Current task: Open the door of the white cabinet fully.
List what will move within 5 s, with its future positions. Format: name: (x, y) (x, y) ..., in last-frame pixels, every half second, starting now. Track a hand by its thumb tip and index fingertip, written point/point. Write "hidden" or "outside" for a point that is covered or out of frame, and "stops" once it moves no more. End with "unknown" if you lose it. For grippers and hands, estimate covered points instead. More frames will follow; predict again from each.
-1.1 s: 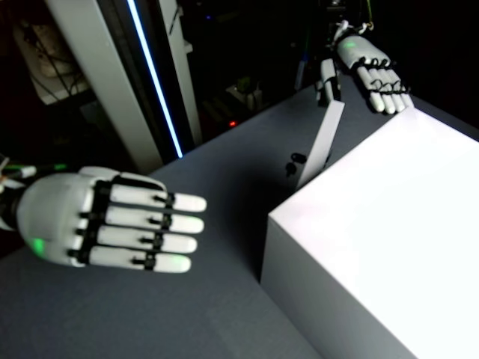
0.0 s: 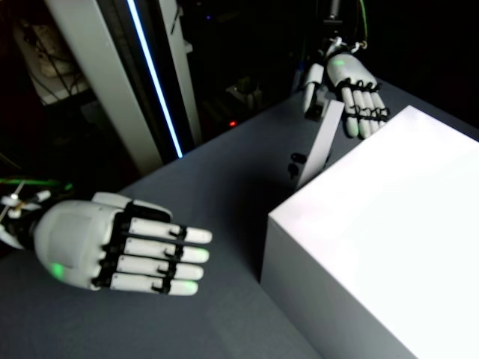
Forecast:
white cabinet door: (312, 181) (312, 181) (309, 180) (295, 179) (280, 179) (262, 182) (252, 186) (237, 193) (228, 198) (224, 201) (219, 204)
left robot hand: (170, 218)/(212, 237) (171, 216)/(213, 236) (171, 216)/(213, 236) (171, 216)/(213, 236) (171, 216)/(213, 237) (171, 218)/(213, 238) (172, 220)/(213, 239) (172, 220)/(213, 239) (171, 221)/(211, 240) (167, 222)/(207, 241) (164, 223)/(203, 241)
right robot hand: (308, 116)/(352, 135) (305, 117)/(348, 139) (299, 117)/(338, 140) (287, 120)/(318, 145) (275, 123)/(296, 150) (259, 130)/(274, 156) (243, 136)/(254, 160) (229, 142)/(232, 163) (243, 135)/(253, 152) (274, 120)/(302, 131) (306, 105)/(350, 110)

